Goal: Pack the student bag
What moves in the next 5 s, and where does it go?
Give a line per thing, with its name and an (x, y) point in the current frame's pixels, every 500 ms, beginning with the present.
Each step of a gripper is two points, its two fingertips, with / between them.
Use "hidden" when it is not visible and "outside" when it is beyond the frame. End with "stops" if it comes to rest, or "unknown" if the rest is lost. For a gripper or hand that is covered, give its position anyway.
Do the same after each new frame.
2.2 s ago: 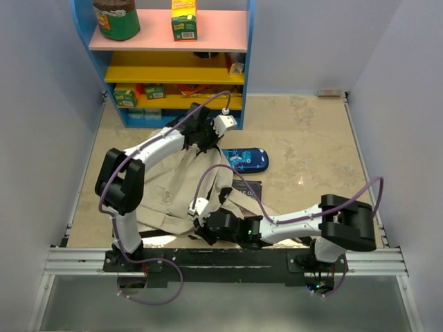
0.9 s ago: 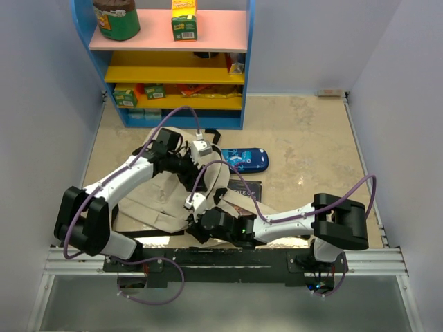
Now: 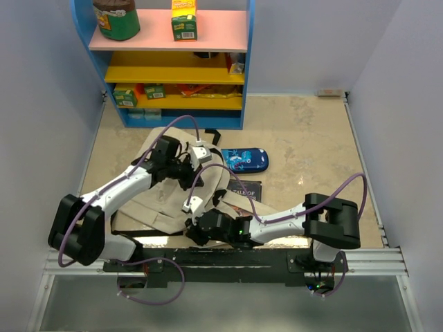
beige backpack: (173, 181) (173, 181) (173, 181) (173, 181) (172, 181) (172, 180) (171, 180) (168, 177) (162, 176) (156, 179) (154, 181)
robot's left gripper: (203, 184)/(203, 184) (197, 163)/(197, 163) (202, 174)/(210, 194) (210, 179)/(218, 200) (210, 183)/(210, 185) (207, 178)/(208, 179) (201, 177)/(201, 177) (177, 166)/(177, 166) (151, 154)/(151, 154) (153, 160)/(154, 161) (136, 153)/(136, 154)
robot's right gripper: (186, 235)/(188, 232) (191, 233)/(202, 221) (229, 183)/(245, 180) (234, 186)/(248, 184) (234, 192)/(246, 190) (220, 189)/(235, 186) (206, 183)/(220, 180) (218, 186)/(218, 186) (220, 203)/(220, 203) (219, 178)/(236, 175) (234, 161)/(257, 161)

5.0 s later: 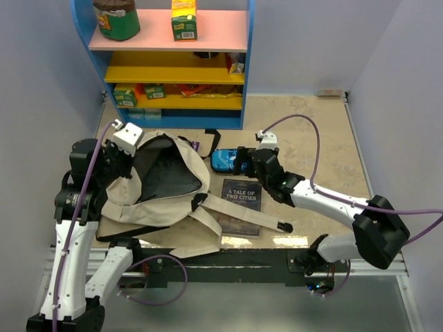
dark A Tale of Two Cities book: (240, 207) (240, 207) (239, 206) (237, 203) (248, 185) (251, 187) (250, 187) (246, 188) (237, 189) (235, 195) (211, 198)
robot's left gripper: (135, 152)/(136, 153) (125, 135)/(125, 135) (144, 152)/(145, 152) (149, 165)/(149, 165) (152, 169)/(153, 170) (152, 170)/(153, 170) (153, 170)/(153, 170) (153, 168)/(154, 169) stops
robot's right gripper: (234, 162)/(257, 162) (243, 186)/(265, 187) (243, 188)/(254, 190) (249, 188)/(249, 188) (245, 151)/(245, 151) (237, 154)/(260, 157) (262, 172)/(284, 177) (244, 172)/(262, 175) (245, 177)/(248, 178) (249, 175)/(251, 176) (213, 183)/(215, 184)

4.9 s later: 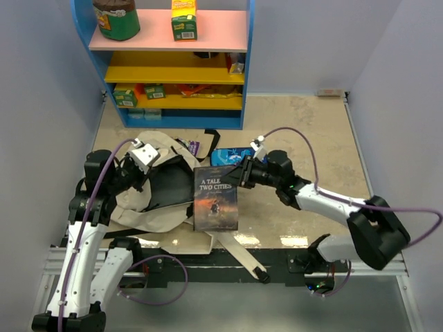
beige backpack: (156, 184) (160, 187) (160, 186) (158, 187) (154, 189) (140, 186) (125, 183) (122, 183) (122, 185) (122, 185) (132, 185)
dark A Tale of Two Cities book: (215, 199) (191, 196) (178, 187) (167, 187) (158, 186) (145, 183) (131, 179) (129, 180) (129, 181) (129, 181) (140, 184)
green Treehouse book: hidden hidden hidden hidden hidden hidden (180, 190) (180, 190) (180, 191) (180, 192) (199, 187)
robot's left gripper: (154, 167)/(155, 167) (162, 173)/(162, 174) (164, 179)/(164, 179) (162, 176)/(163, 177) (149, 165)/(149, 166) (121, 154)/(122, 154) (103, 151)/(104, 151) (110, 154)/(111, 155) stops
robot's right gripper: (222, 179)/(224, 179) (195, 177)/(197, 178) (186, 160)/(188, 163) (166, 173)/(169, 176) (156, 174)/(176, 174) (207, 155)/(227, 157) (206, 182)/(224, 182) (186, 199)/(205, 189) (179, 215)/(197, 199) (177, 219)/(194, 202) (192, 208)/(196, 205)

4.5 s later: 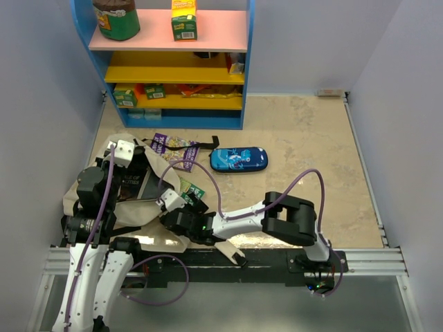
beige backpack: (122, 185) (133, 185) (144, 186) (138, 185) stops
dark A Tale of Two Cities book: (129, 181) (140, 184) (152, 187) (144, 188) (142, 188) (142, 189) (142, 190) (142, 190) (142, 190) (142, 190) hidden
green Treehouse book: (180, 192) (201, 186) (222, 180) (227, 178) (225, 177) (223, 177) (224, 176) (211, 177) (198, 171) (183, 194) (178, 195)
purple Treehouse book: (174, 152) (179, 148) (185, 144) stops
blue pencil case: (239, 159) (246, 155) (253, 151) stops
robot's left gripper: (112, 155)/(113, 155) (113, 154)/(114, 155) (118, 154)/(118, 155) (114, 156)/(115, 156) (133, 162)/(134, 163) (144, 170)/(145, 171) (145, 171)/(146, 171) (145, 171)/(146, 171) (145, 170)/(145, 170) (146, 170)/(146, 170) (149, 174)/(150, 174)
robot's right gripper: (176, 219)/(193, 202) (194, 208)/(196, 206) (222, 202)/(223, 201) (217, 186)/(233, 182) (210, 189)/(231, 179) (210, 182)/(224, 176) (213, 179)/(214, 179) (208, 171)/(209, 170) (203, 161)/(204, 161) (182, 189)/(183, 188) (157, 212)/(170, 192)

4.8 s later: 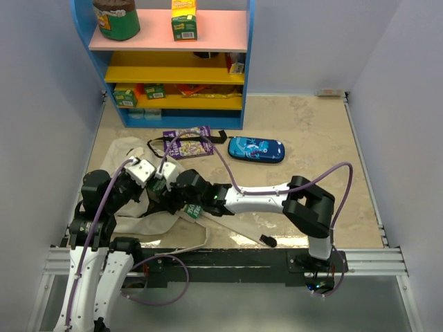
green Treehouse book: (178, 195) (178, 195) (179, 195) (179, 195) (179, 195) (164, 191) (152, 188) (149, 187) stops
robot's right gripper: (160, 203)/(168, 192) (183, 188)/(203, 176) (206, 197)/(223, 198) (201, 197)/(213, 203) (194, 192)/(200, 196) (184, 188)/(187, 189) (162, 175)/(164, 176) (158, 184)/(175, 182) (197, 147)/(215, 146) (199, 145)/(216, 143) (196, 144)/(212, 143)

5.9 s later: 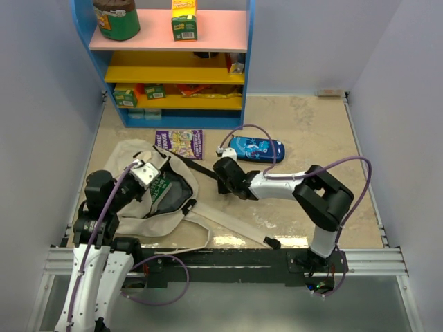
beige backpack: (143, 190) (143, 190) (143, 190) (143, 190) (143, 190) (143, 190) (143, 190) (143, 190) (142, 190) (140, 190) (130, 192)
purple Treehouse book: (179, 145) (178, 145) (177, 145) (176, 145) (183, 150) (198, 161) (215, 179) (223, 187) (222, 189) (217, 191) (203, 190)
robot's right gripper: (219, 185)/(220, 184) (191, 123)/(206, 121) (191, 141)/(208, 138) (188, 141)/(203, 140) (195, 140)/(196, 140) (214, 161)/(215, 161) (237, 190)/(238, 190) (232, 189)/(253, 188) (231, 184)/(252, 181) (220, 194)/(237, 192) (217, 192)/(218, 192)

